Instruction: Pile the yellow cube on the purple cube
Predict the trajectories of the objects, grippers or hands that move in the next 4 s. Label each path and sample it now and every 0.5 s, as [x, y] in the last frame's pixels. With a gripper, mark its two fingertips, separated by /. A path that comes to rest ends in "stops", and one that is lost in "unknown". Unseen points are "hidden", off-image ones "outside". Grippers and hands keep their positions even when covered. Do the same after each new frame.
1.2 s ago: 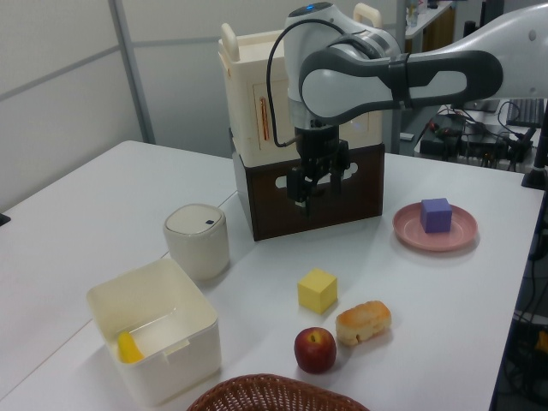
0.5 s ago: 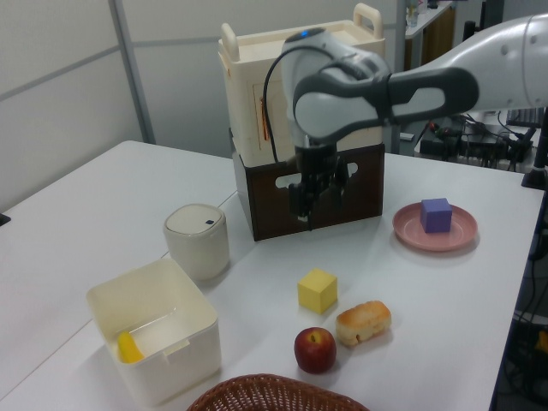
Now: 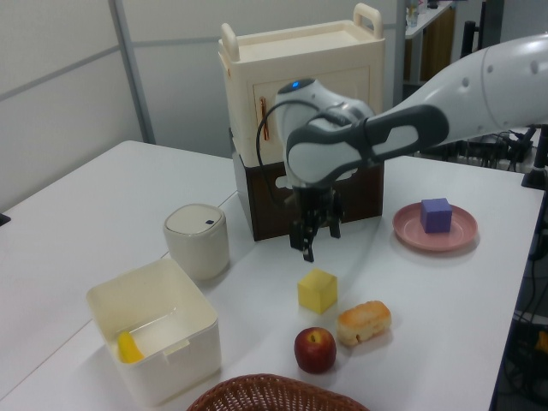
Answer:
yellow cube: [318, 290] [318, 290] [319, 285] [335, 261] [390, 210] [436, 194] stops
gripper: [335, 238]/[310, 260] [333, 266]/[311, 290] [330, 281]/[309, 305] [338, 260]/[325, 277] [398, 202]/[389, 217] [447, 188]/[443, 201] [441, 178]/[436, 198] [405, 172]/[393, 192] [338, 183]/[313, 205]

